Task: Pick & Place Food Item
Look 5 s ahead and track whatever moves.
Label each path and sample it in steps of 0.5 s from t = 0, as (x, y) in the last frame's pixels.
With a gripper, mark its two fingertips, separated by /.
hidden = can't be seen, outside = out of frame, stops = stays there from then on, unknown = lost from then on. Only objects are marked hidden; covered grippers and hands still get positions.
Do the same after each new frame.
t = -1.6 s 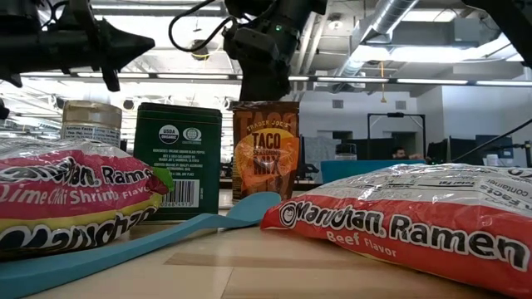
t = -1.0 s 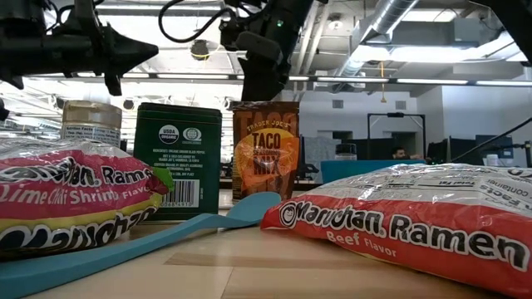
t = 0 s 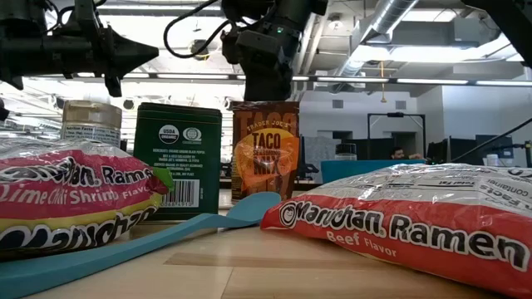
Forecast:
robot's right gripper: (246, 120)/(253, 127) (243, 118)/(250, 125) (241, 116)/(248, 124) (241, 117)/(250, 126) (239, 117)/(251, 127) (242, 135)/(253, 142) (241, 148)/(252, 153) (238, 147)/(249, 150) stops

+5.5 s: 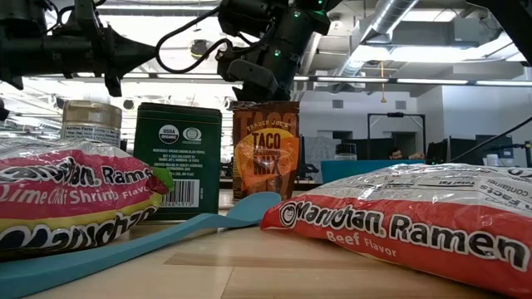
yellow-capped spice bottle: (254, 159) hidden hidden hidden (305, 90) (347, 88) (372, 121) (378, 147) (376, 158) (374, 164) (372, 169)
robot's right gripper: (238, 146)/(247, 148) (236, 127)/(244, 131) (251, 120)/(257, 123) (262, 109)/(269, 112) (293, 76)/(300, 79) (337, 77)/(343, 79) (364, 111)/(373, 112) (364, 138)/(374, 140) (362, 148)/(373, 151) (363, 157)/(374, 158) (359, 159)/(370, 161)

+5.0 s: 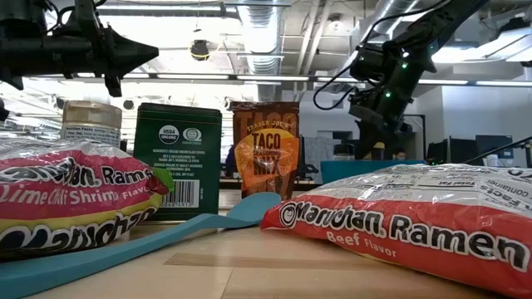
robot's right gripper: (359, 159)/(370, 161) (360, 156)/(371, 158) (359, 155)/(371, 157) (359, 155)/(371, 157) (359, 155)/(371, 157) (359, 155)/(370, 157) (358, 155)/(371, 158) (358, 155)/(372, 158) (366, 145)/(379, 148) (383, 138)/(396, 141) (386, 114)/(394, 116)

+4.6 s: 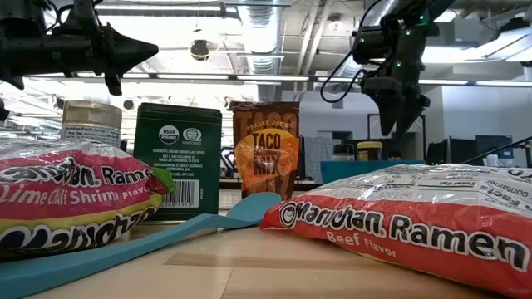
robot's left gripper: (159, 50)/(159, 49) (158, 48)/(158, 48) (158, 47)/(158, 47) (158, 44)/(158, 44) (155, 35)/(155, 35) (167, 31)/(167, 31) (162, 55)/(162, 55) (124, 72)/(124, 72) (79, 76)/(79, 76) (38, 96)/(38, 96) (16, 163)/(16, 163)
robot's right gripper: (384, 136)/(397, 139) (384, 105)/(391, 106) (356, 78)/(356, 78) (334, 71)/(334, 71) (334, 72)/(334, 73) (334, 73)/(334, 73) (334, 73)/(334, 73) (337, 79)/(337, 79) stops

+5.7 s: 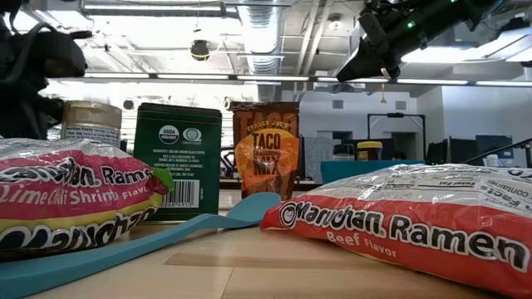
glass spice jar with gold lid: (89, 159) (95, 158) (102, 158) (108, 157) (108, 157) (108, 157) (108, 157) (108, 157) (112, 157) (116, 156) (119, 156)
robot's left gripper: (42, 160)/(42, 160) (72, 161)/(72, 161) (75, 160)/(74, 159) (83, 167)/(62, 158) (102, 164)/(72, 154) (108, 172)/(81, 167) (109, 187)/(83, 189) (123, 177)/(103, 177) (128, 177)/(111, 174) (137, 189)/(117, 192) (143, 186)/(129, 191)

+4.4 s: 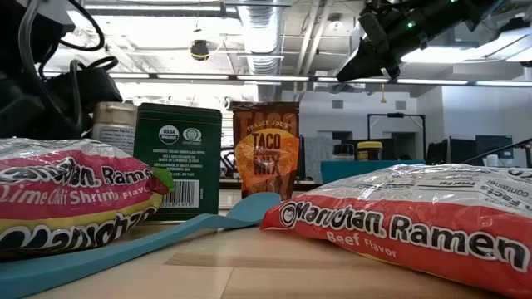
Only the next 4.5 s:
glass spice jar with gold lid: (116, 156) (118, 156) (121, 156) (124, 155) (124, 155) (124, 155) (124, 155) (124, 154) (126, 149) (137, 73)
robot's left gripper: (134, 188)/(115, 190) (143, 186)/(128, 191) (144, 184)/(132, 188) (144, 184)/(133, 187) (144, 184)/(133, 187) (144, 184)/(133, 187) (144, 184)/(132, 188) (145, 183)/(133, 186) (149, 176)/(138, 176) (165, 100)/(151, 82)

